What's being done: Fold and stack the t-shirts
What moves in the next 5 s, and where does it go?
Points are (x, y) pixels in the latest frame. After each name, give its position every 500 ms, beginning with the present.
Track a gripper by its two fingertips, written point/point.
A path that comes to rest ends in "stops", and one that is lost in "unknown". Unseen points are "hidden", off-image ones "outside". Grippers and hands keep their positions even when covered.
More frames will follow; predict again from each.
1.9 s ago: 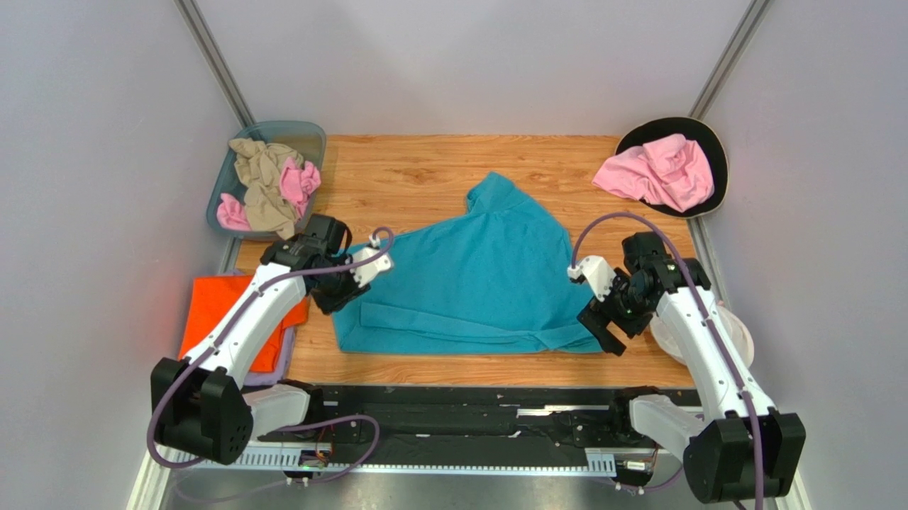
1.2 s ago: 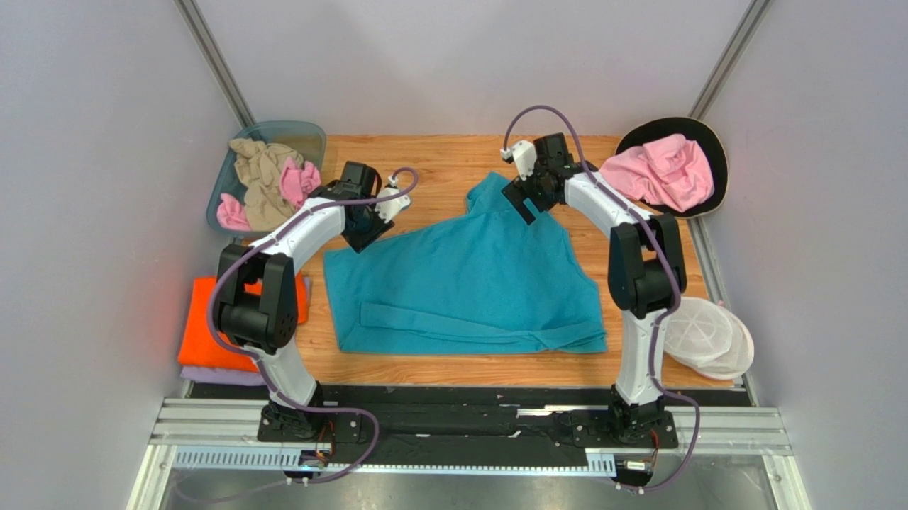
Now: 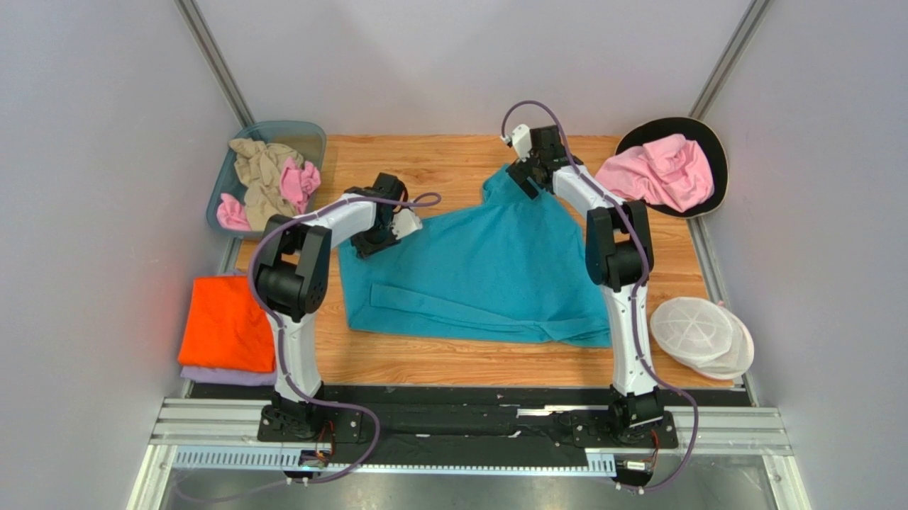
teal t-shirt: (482, 269) (489, 257) (493, 246) (494, 242) (494, 241) (494, 241) (494, 241) (494, 241) (493, 241) (492, 242) (482, 249)
robot's left gripper: (355, 245)/(360, 256) (364, 220)/(367, 230) (370, 199)/(373, 209) (372, 176)/(382, 199) (378, 226)/(386, 249) (387, 235)/(393, 255) (389, 237)/(394, 254) (392, 248)/(392, 248) (386, 237)/(386, 237) (373, 275)/(373, 275) (360, 312)/(360, 312)
robot's right gripper: (537, 187)/(563, 164) (554, 185)/(580, 162) (563, 177)/(589, 155) (564, 180)/(592, 158) (576, 199)/(607, 177) (580, 222)/(611, 199) (579, 225)/(609, 202) (579, 233)/(609, 210) (581, 238)/(611, 215) (586, 243)/(617, 219) (582, 269)/(611, 243)

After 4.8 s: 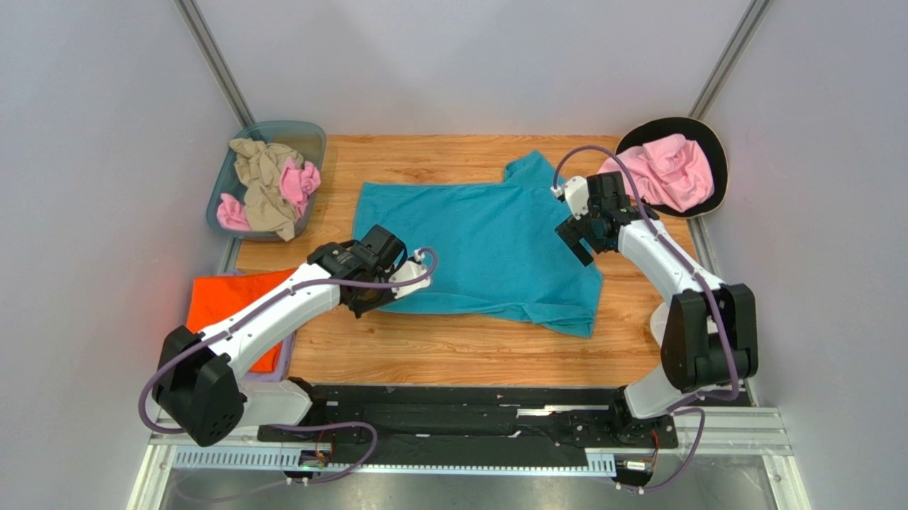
robot's left gripper: (362, 303)/(362, 303) (364, 315)/(364, 315) (367, 315)/(367, 315) (367, 316)/(367, 316) (366, 319)/(366, 319) (365, 320)/(365, 320) (364, 321)/(364, 321) (365, 318)/(365, 318) (366, 310)/(366, 310) (368, 299)/(368, 299) (365, 281)/(365, 281)
robot's right gripper: (586, 254)/(617, 229) (579, 325)/(600, 297) (576, 332)/(592, 309) (575, 326)/(585, 309) (575, 323)/(586, 307) (577, 321)/(585, 308) (580, 313)/(580, 313) (588, 310)/(588, 310) (595, 297)/(595, 297) (584, 258)/(584, 258) (574, 231)/(574, 231)

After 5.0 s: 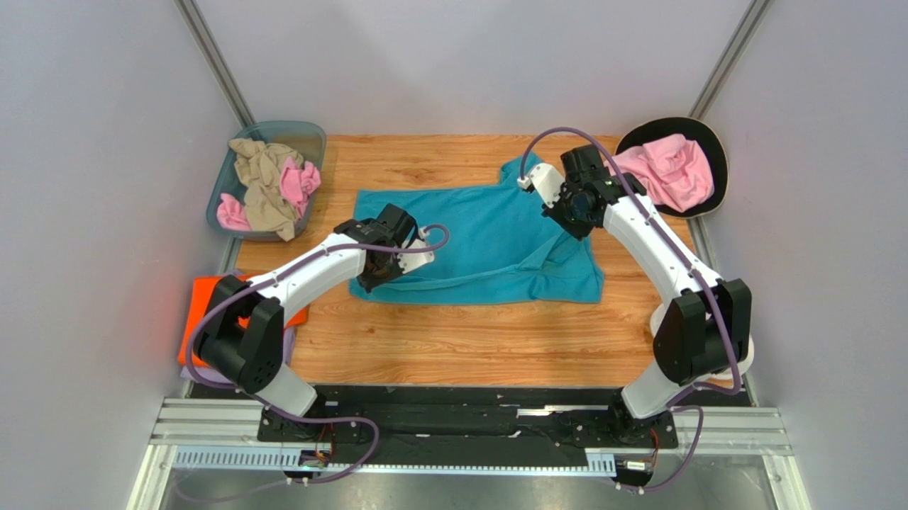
robot's left gripper: (364, 280)/(364, 280) (361, 270)/(361, 270) (361, 275)/(361, 275) (349, 302)/(349, 302) (362, 291)/(362, 291) (366, 277)/(366, 277) (364, 263)/(364, 263) (362, 259)/(362, 259) (359, 245)/(363, 255) (357, 230)/(367, 250) (356, 238)/(366, 258)

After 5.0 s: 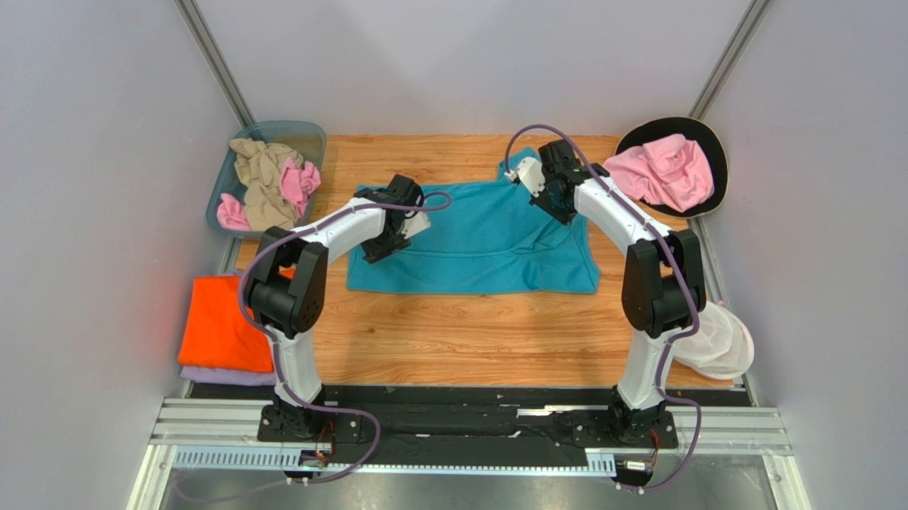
robot's left gripper: (356, 238)/(366, 258) (355, 243)/(365, 262) (352, 243)/(363, 263) (352, 244)/(363, 264) (352, 244)/(363, 264) (352, 243)/(363, 264) (352, 244)/(363, 264) (351, 243)/(362, 264) (349, 251)/(359, 272) (358, 251)/(370, 271) (372, 249)/(383, 268)
robot's right gripper: (567, 215)/(567, 215) (561, 219)/(576, 201) (553, 231)/(568, 215) (529, 243)/(543, 230) (521, 244)/(534, 233) (525, 244)/(529, 240) (526, 229)/(526, 229) (523, 219)/(528, 215) (528, 247)/(548, 229) (541, 248)/(560, 228) (549, 251)/(567, 232)

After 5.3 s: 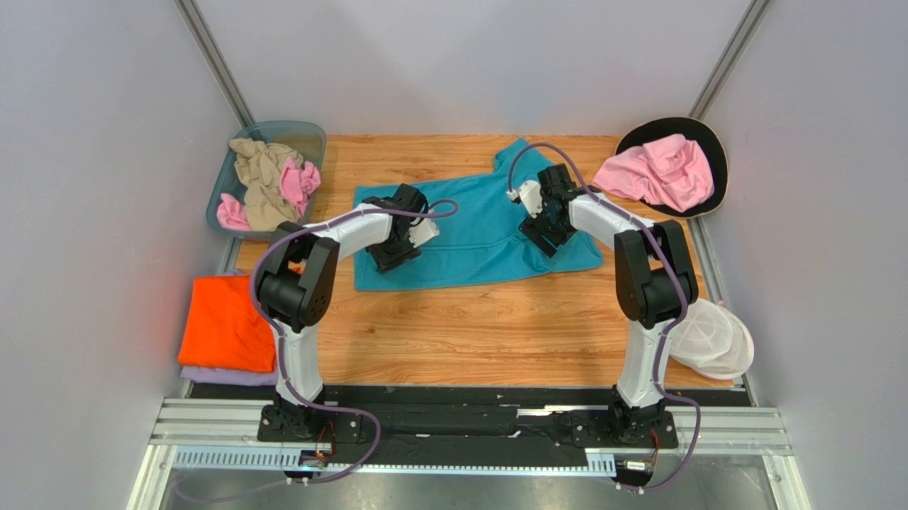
teal t-shirt: (481, 225) (482, 228) (481, 241) (482, 261) (481, 279) (482, 287) stops
robot's left gripper: (369, 251)/(380, 270) (363, 253)/(374, 272) (362, 261)/(372, 280) (360, 280)/(370, 301) (356, 297)/(365, 317) (358, 282)/(370, 308) (374, 217)/(394, 250) (374, 225)/(392, 257) stops
robot's right gripper: (550, 252)/(569, 233) (555, 260)/(574, 240) (556, 280)/(575, 259) (557, 304)/(575, 282) (558, 325)/(575, 302) (563, 301)/(583, 276) (542, 212)/(572, 191) (528, 204)/(553, 192) (529, 201)/(548, 193) (531, 203)/(545, 197) (536, 201)/(536, 201)

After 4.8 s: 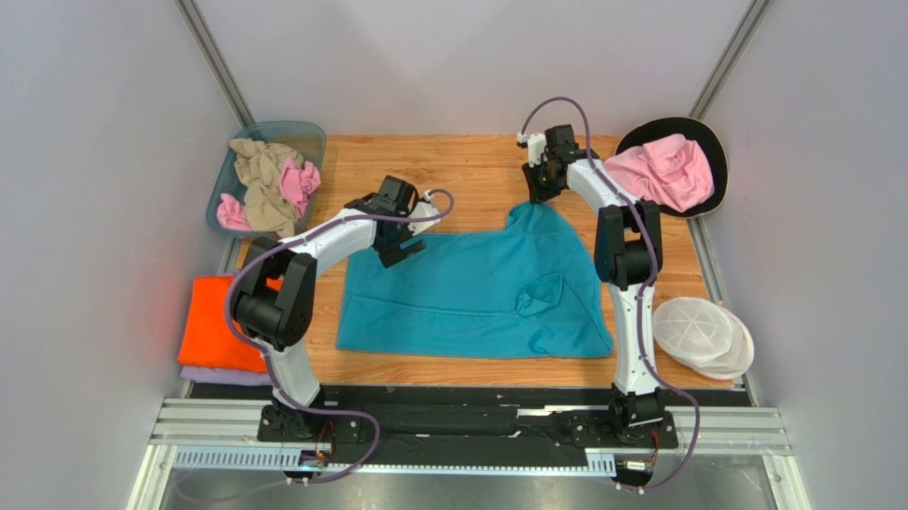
teal t-shirt: (482, 290) (482, 290) (482, 290) (482, 290) (482, 290) (481, 290) (480, 291) (478, 293) (475, 299) (475, 307) (474, 310)
robot's left gripper: (372, 226)/(389, 257) (355, 215)/(371, 244) (357, 227)/(368, 250) (356, 224)/(364, 244) (357, 230)/(363, 246) (360, 236)/(361, 238) (360, 238)/(360, 238) (353, 246)/(353, 246) (356, 244)/(356, 244) (349, 270)/(349, 270) (347, 283)/(347, 283)
robot's right gripper: (535, 202)/(538, 200) (537, 202)/(537, 202) (540, 205)/(540, 205) (541, 207)/(541, 207) (540, 208)/(540, 208) (541, 209)/(541, 209) (546, 215)/(546, 215) (556, 209)/(556, 209) (564, 234)/(564, 234) (567, 254)/(567, 254) (567, 270)/(567, 270)

